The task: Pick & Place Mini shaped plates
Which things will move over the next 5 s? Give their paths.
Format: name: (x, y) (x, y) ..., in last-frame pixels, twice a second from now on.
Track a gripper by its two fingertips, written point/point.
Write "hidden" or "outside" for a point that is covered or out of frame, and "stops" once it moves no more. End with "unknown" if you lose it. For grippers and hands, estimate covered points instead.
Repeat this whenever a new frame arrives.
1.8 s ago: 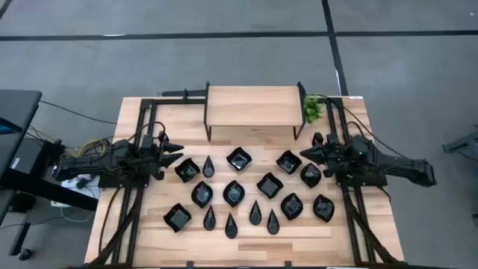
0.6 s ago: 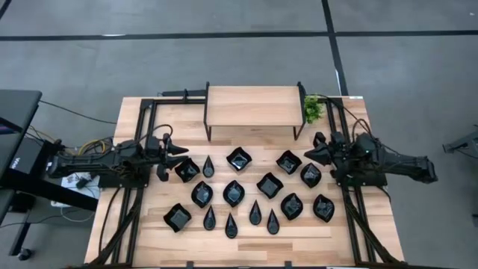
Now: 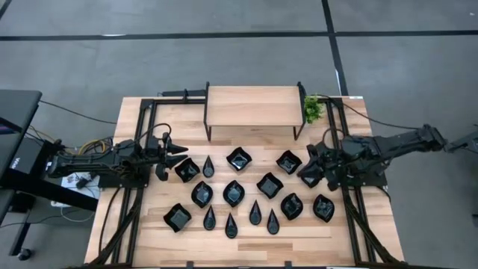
robot's right gripper: (296, 177)/(296, 177) (293, 215)/(293, 215) (281, 231)/(282, 230) (272, 225)/(274, 221) (273, 221)/(275, 218) stops

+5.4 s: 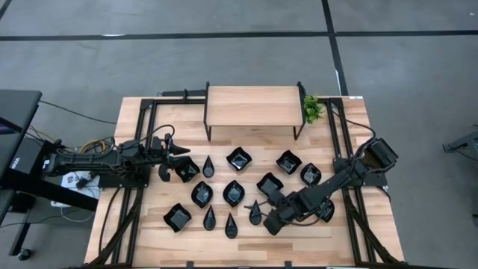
black teardrop plate: (273, 223) (273, 223) (273, 222) (273, 222) (273, 222) (266, 199) (269, 162) (282, 120) (285, 105) (283, 100) (284, 104)
robot's right gripper: (272, 220)/(275, 217) (272, 219)/(274, 217) (272, 220)/(274, 218) (272, 220)/(273, 219) (273, 219)/(273, 219) (266, 209)/(266, 209) (266, 151)/(266, 151) (285, 113)/(285, 113) (286, 97)/(286, 97) (284, 99)/(284, 99) (284, 101)/(284, 101)

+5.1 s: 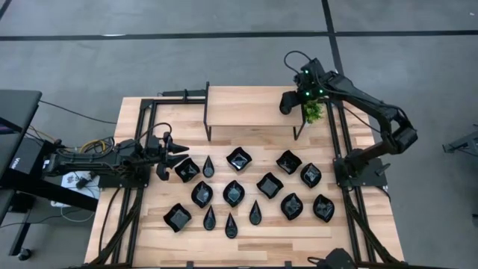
robot's right gripper: (285, 100)/(285, 100) (283, 101)/(283, 101) (282, 101)/(284, 101) (286, 97)/(288, 96) (293, 123)/(295, 122) (295, 169)/(295, 167) (291, 194)/(291, 192) (280, 211)/(280, 208) (270, 217)/(271, 215) (262, 219)/(266, 214) (255, 215)/(261, 210)

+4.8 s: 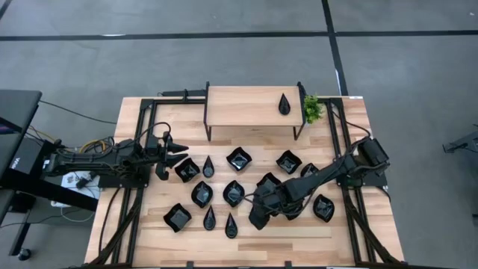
black teardrop plate: (255, 214) (255, 214) (255, 214) (255, 214) (255, 212) (255, 212) (256, 213) (260, 219) (265, 225) (267, 211) (266, 166)
robot's right gripper: (257, 220)/(263, 215) (255, 214)/(260, 210) (255, 213)/(260, 209) (256, 211)/(260, 208) (257, 210)/(259, 209) (258, 210)/(258, 210) (256, 207)/(256, 207) (252, 202)/(252, 202) (265, 212)/(265, 212) (251, 197)/(251, 197) (261, 160)/(261, 160)

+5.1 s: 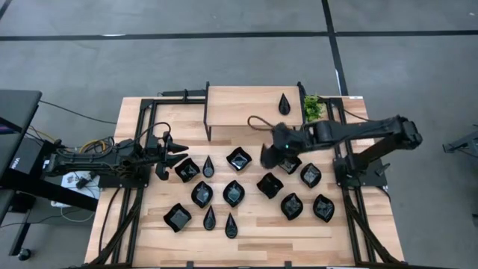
black teardrop plate: (266, 157) (278, 120) (285, 95) (283, 97) (284, 98) (284, 100) stops
robot's right gripper: (267, 151)/(267, 151) (288, 103)/(288, 103) (288, 93)/(288, 93) (286, 96)/(286, 96) (287, 96)/(287, 96) (286, 97)/(286, 97) (285, 98)/(285, 98) (284, 98)/(286, 98) (290, 99)/(292, 98) (286, 102)/(286, 102) (285, 103)/(285, 103)

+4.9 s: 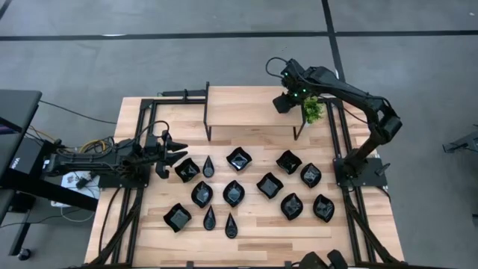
robot's left gripper: (188, 146)/(188, 152) (188, 146)/(188, 152) (187, 146)/(186, 152) (190, 149)/(187, 156) (215, 163)/(215, 167) (213, 150)/(216, 152) (209, 157)/(213, 159) (203, 157)/(208, 159) stops
robot's right gripper: (286, 103)/(286, 103) (279, 108)/(279, 108) (293, 140)/(293, 140) (305, 149)/(305, 149) (310, 149)/(310, 149) stops

